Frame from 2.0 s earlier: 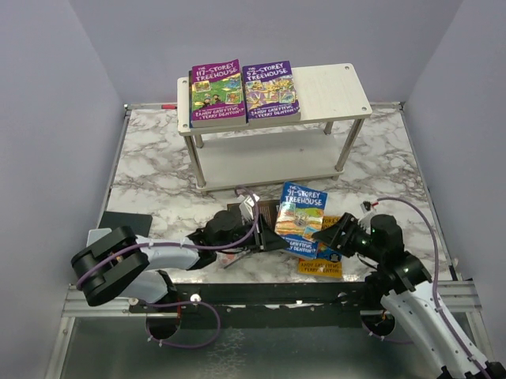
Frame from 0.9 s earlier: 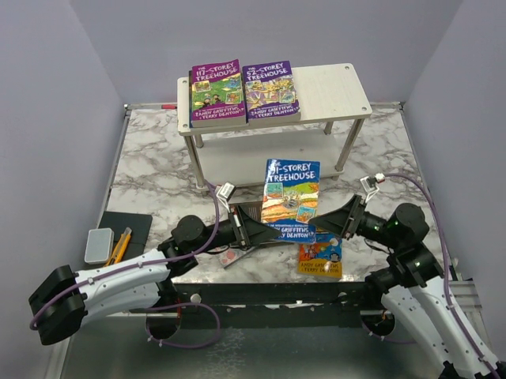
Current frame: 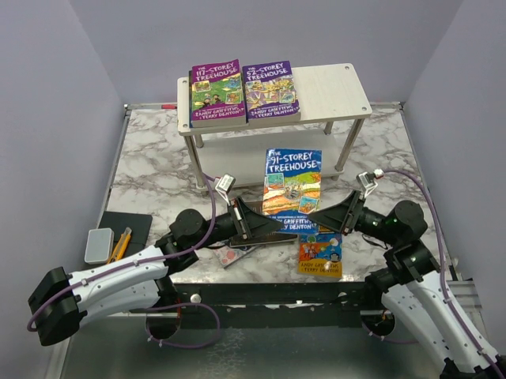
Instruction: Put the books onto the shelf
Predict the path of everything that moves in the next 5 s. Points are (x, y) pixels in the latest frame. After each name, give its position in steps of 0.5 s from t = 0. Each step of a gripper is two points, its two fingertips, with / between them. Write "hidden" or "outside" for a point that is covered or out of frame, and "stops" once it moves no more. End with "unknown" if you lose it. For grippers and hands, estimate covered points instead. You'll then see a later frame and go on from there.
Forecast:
blue 91-Storey Treehouse book: (292, 191) (291, 188) (288, 181) (285, 172) (286, 167) (293, 149) (284, 111) (274, 73) (269, 72) (267, 75) (265, 76)
robot's left gripper: (282, 222)/(283, 222) (280, 219)/(282, 219) (278, 212)/(280, 212) (277, 204)/(279, 204) (277, 200)/(279, 200) (259, 195)/(270, 198) (229, 195)/(247, 199) (221, 201)/(245, 207) (221, 205)/(246, 214) (221, 211)/(247, 221) (221, 210)/(246, 221)
robot's right gripper: (309, 215)/(309, 217) (311, 213)/(310, 215) (308, 205)/(307, 207) (300, 201)/(299, 202) (299, 196)/(300, 197) (304, 182)/(305, 182) (300, 140)/(303, 140) (283, 103)/(286, 104) (283, 95)/(285, 97) (281, 92)/(283, 94) (279, 96)/(280, 99)

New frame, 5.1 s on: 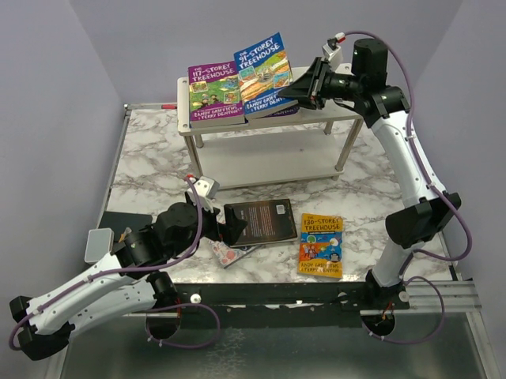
blue 91-Storey Treehouse book: (265, 76) (266, 84) (268, 84) stops
robot's left gripper: (221, 210)/(246, 221) (221, 210)/(246, 221) (221, 210)/(247, 221) (221, 210)/(246, 221) (207, 168)/(237, 174) (208, 120)/(208, 120) (170, 91)/(170, 91) (159, 85)/(159, 85) (182, 92)/(182, 92) (190, 93)/(190, 93) (192, 94)/(193, 94)
robot's right gripper: (279, 97)/(280, 100) (281, 98)/(286, 105) (286, 94)/(295, 102) (304, 88)/(316, 94) (317, 119)/(327, 121) (331, 144)/(333, 144) (336, 163)/(338, 163) (336, 174)/(338, 174) (338, 179)/(341, 179) (336, 184)/(339, 183) (336, 187)/(340, 186)

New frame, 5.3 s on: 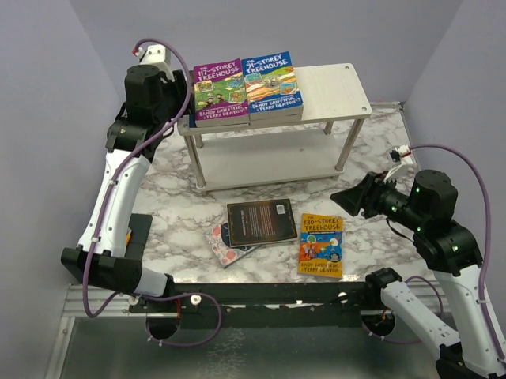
robot's left gripper: (175, 97)/(191, 95) (164, 140)/(191, 137) (179, 181)/(201, 179) (204, 220)/(220, 212) (219, 235)/(234, 226) (228, 234)/(241, 227) (229, 230)/(236, 226) (230, 229)/(236, 226) (230, 229)/(236, 226) (230, 230)/(237, 227) (229, 232)/(240, 227)
robot's right gripper: (332, 194)/(342, 193) (325, 216)/(343, 217) (311, 227)/(326, 233) (297, 221)/(310, 228) (286, 223)/(301, 230) (279, 222)/(293, 229) (279, 221)/(290, 228) (282, 223)/(290, 228) (290, 228)/(296, 232) (292, 230)/(295, 232) (296, 227)/(296, 227)

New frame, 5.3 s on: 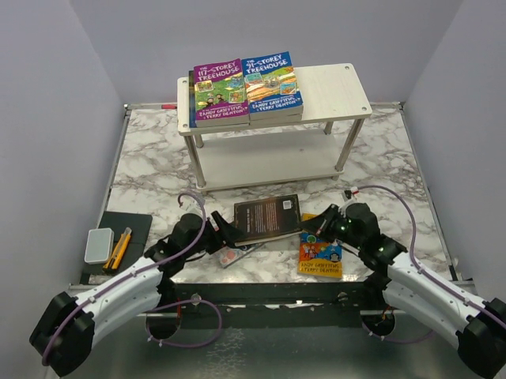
dark Three Days to See book: (267, 220) (268, 219) (266, 217) (264, 217) (263, 218) (263, 222) (262, 228) stops
robot's left gripper: (231, 240)/(243, 233) (233, 250)/(244, 238) (239, 249)/(248, 235) (241, 246)/(249, 231) (237, 239)/(243, 226) (235, 236)/(239, 227) (235, 230)/(236, 227) (235, 229)/(235, 229) (235, 229)/(235, 229) (235, 229)/(235, 229) (239, 225)/(239, 225)
robot's right gripper: (300, 225)/(300, 225) (302, 223)/(302, 223) (299, 219)/(299, 219) (296, 220)/(296, 220) (292, 231)/(292, 231) (288, 239)/(288, 239) (282, 253)/(282, 253) (281, 251)/(285, 254) (266, 237)/(283, 235) (249, 246)/(268, 232) (243, 246)/(262, 231)

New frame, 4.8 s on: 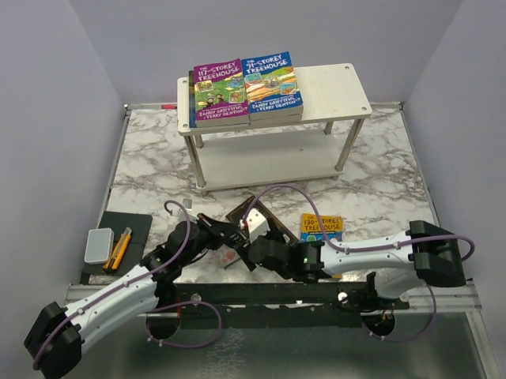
dark Three Days to See book: (262, 231) (262, 232) (265, 231) (288, 224) (293, 221) (277, 218) (262, 217) (259, 218) (257, 201) stops
robot's left gripper: (238, 225)/(238, 225) (239, 224)/(239, 224) (243, 223)/(243, 223) (240, 220)/(247, 210) (246, 221)/(251, 218) (252, 229)/(249, 235) (242, 239)/(238, 243) (238, 241)/(238, 242) (240, 226)/(240, 227) stops
robot's right gripper: (243, 250)/(261, 234) (244, 244)/(262, 233) (264, 237)/(264, 237) (294, 227)/(295, 227) (299, 225)/(300, 225) (284, 223)/(284, 223) (272, 220)/(272, 220) (272, 223)/(272, 221) (260, 246)/(262, 243) (267, 243)/(269, 241) (269, 235)/(272, 233)

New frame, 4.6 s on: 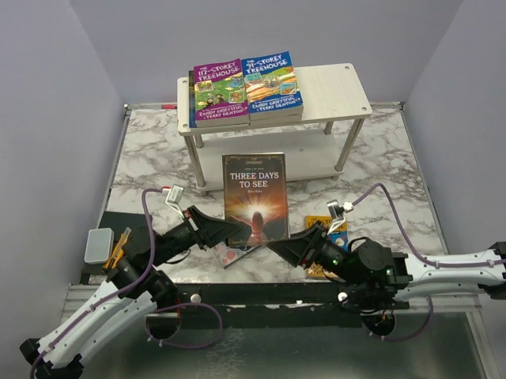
dark Three Days to See book: (255, 200) (255, 199) (251, 201) (254, 189) (257, 177) (245, 162) (229, 156) stops
robot's left gripper: (240, 224)/(240, 224) (240, 224)/(240, 224) (237, 226)/(238, 226) (217, 230)/(231, 223) (196, 221)/(216, 215) (189, 208)/(213, 208) (195, 206)/(218, 212) stops
robot's right gripper: (268, 241)/(270, 238) (270, 233)/(273, 231) (269, 229)/(269, 229) (277, 216)/(277, 216) (266, 198)/(266, 198) (246, 173)/(246, 173) (234, 166)/(234, 166) (233, 169)/(234, 170) (233, 173)/(235, 176) (232, 177)/(238, 182) (242, 184)/(251, 190)

